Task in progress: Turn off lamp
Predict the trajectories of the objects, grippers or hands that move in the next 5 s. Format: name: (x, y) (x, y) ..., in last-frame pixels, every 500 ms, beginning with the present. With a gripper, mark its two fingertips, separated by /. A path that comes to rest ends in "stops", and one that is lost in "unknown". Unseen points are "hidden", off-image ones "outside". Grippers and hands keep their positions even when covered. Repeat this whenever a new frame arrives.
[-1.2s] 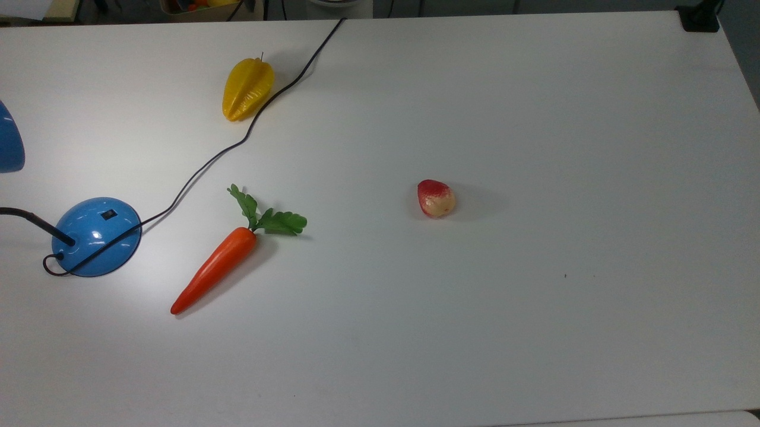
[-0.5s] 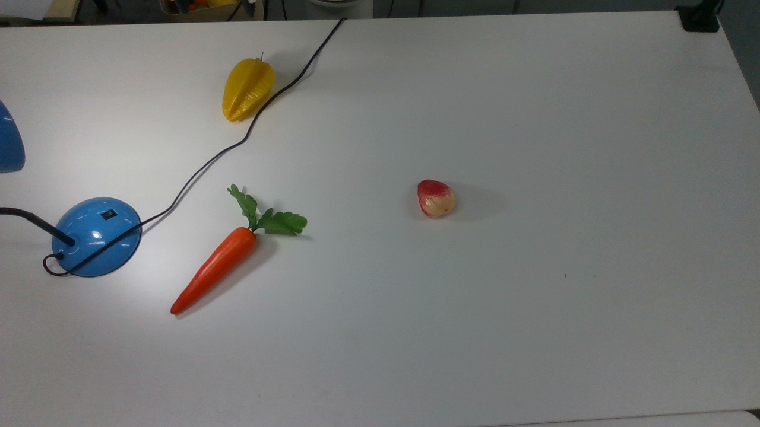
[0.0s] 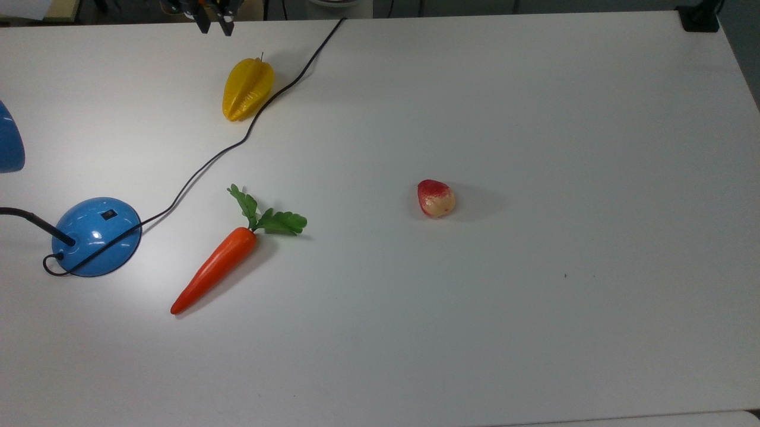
gripper: (205, 28)/(228, 30) (196, 51)/(197, 51) (143, 96)/(143, 97) (111, 132)/(111, 132) (103, 167)/(104, 167) (104, 183)/(104, 184) (104, 196)/(105, 196) (106, 206)/(106, 206) (112, 210)/(112, 210) stops

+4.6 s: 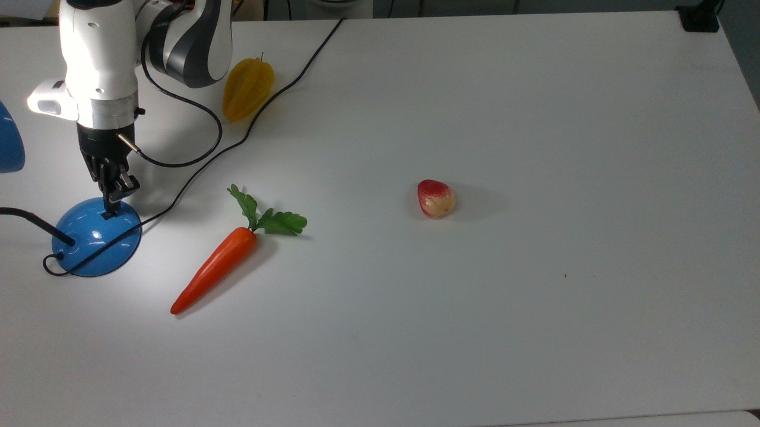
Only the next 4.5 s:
gripper: (112, 210)/(113, 210) (113, 212)/(114, 212) (113, 212)/(114, 212) (114, 212)/(114, 212) (115, 212)/(115, 212) (108, 210)/(109, 211) (113, 179)/(113, 179) (180, 106)/(181, 106) (180, 56)/(213, 59) (169, 38)/(228, 43)

